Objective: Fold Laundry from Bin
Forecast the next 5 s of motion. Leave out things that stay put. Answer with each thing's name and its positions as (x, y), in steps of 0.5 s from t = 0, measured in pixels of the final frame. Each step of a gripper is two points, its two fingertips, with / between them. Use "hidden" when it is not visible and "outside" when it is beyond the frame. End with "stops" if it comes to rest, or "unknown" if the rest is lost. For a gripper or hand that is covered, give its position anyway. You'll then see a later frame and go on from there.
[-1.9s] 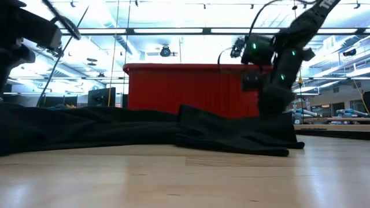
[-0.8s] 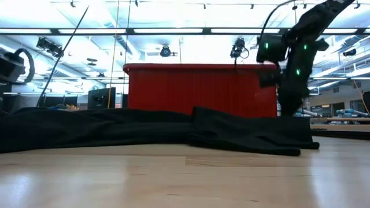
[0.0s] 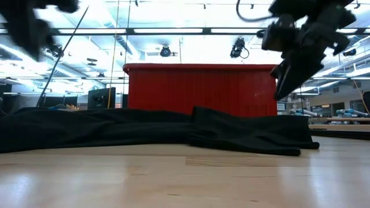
black t-shirt: (149, 129) (149, 129) (149, 129) (151, 128) (159, 117) (159, 111) (154, 123) (149, 129) (154, 124) (156, 125) (157, 123)
robot's left gripper: (44, 62)/(37, 47) (173, 101)/(170, 102) (197, 107)/(189, 116) (211, 111)/(210, 112) (186, 27)/(186, 27) (199, 10)/(199, 10) (192, 96)/(192, 95) (190, 105)/(191, 105) (207, 80)/(207, 79) (215, 71)/(216, 70) (218, 70)/(218, 70)
robot's right gripper: (280, 98)/(275, 101) (286, 98)/(283, 104) (289, 90)/(286, 97) (294, 92)/(294, 99) (293, 76)/(293, 84) (275, 92)/(273, 100) (259, 66)/(260, 73) (231, 69)/(233, 82) (209, 63)/(214, 73) (234, 69)/(245, 75) (291, 102)/(284, 111)

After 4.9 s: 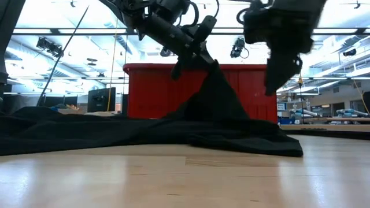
black t-shirt: (156, 126) (162, 110) (194, 90) (186, 89) (178, 88) (173, 88) (168, 88) (166, 89) (169, 90) (173, 91) (200, 98)
robot's left gripper: (218, 70)/(219, 69) (231, 23)/(232, 22) outside outside outside outside outside outside outside outside outside
robot's right gripper: (269, 87)/(271, 96) (315, 124)/(305, 129) (280, 70)/(277, 79) (268, 66)/(271, 74) (301, 79)/(301, 91) (264, 91)/(263, 88) (239, 104)/(243, 98) (237, 93)/(246, 88) (238, 76)/(245, 73) (244, 88)/(245, 87) (271, 57)/(271, 58)

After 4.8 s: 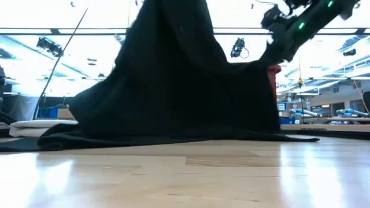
black t-shirt: (175, 91) (230, 103) (247, 99) (254, 95) (246, 103) (194, 98) (191, 96) (195, 95) (199, 86) (194, 76) (184, 74)
robot's left gripper: outside (174, 25)/(186, 19) (164, 11)/(175, 12) (153, 14)/outside outside (197, 47)/(217, 38) (208, 43)/(226, 44) (224, 39)/(228, 39) outside outside outside
robot's right gripper: (253, 72)/(253, 72) (290, 34)/(290, 35) (295, 29)/(295, 29) (277, 13)/(277, 14) (257, 18)/(257, 18) outside outside outside outside outside outside

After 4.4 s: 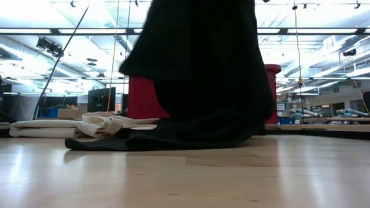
black t-shirt: (197, 76) (186, 74) (176, 73) (161, 72) (145, 72) (110, 68) (101, 68) (119, 67) (136, 65) (158, 66) (195, 77)
robot's right gripper: outside outside (231, 33)/(230, 39) (225, 24)/(221, 33) outside outside/(187, 2) (173, 31)/(173, 40) (158, 57)/(161, 60) (207, 32)/(207, 32) outside outside

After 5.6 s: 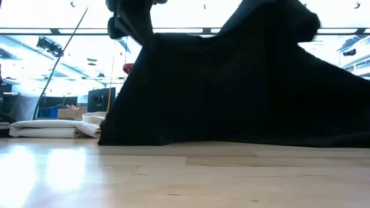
black t-shirt: (240, 90) (250, 87) (263, 89) (266, 90) (267, 90) (268, 91) (266, 96) (265, 96) (265, 96) (253, 96) (200, 86)
robot's left gripper: (152, 51)/(153, 51) (155, 57)/(159, 52) (125, 71)/(135, 62) (135, 131)/(146, 142) (146, 131)/(155, 137) (133, 69)/(133, 69) (120, 15)/(120, 14) (154, 82)/(155, 82) (169, 124)/(170, 129) (162, 112)/(162, 112) outside

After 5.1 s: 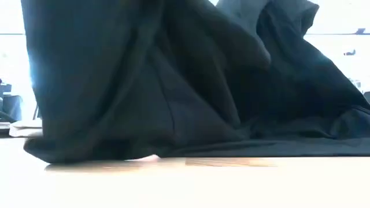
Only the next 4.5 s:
black t-shirt: (188, 84) (182, 87) (207, 98) (224, 104) (227, 104) (228, 104) (228, 104) (228, 104) (191, 90) (237, 64)
robot's left gripper: outside outside (130, 39)/(130, 39) (122, 85)/(124, 77) (149, 64)/(154, 45) (143, 83)/(147, 77) (137, 103)/(142, 102) (137, 120)/(139, 120) (120, 7)/(120, 6) outside

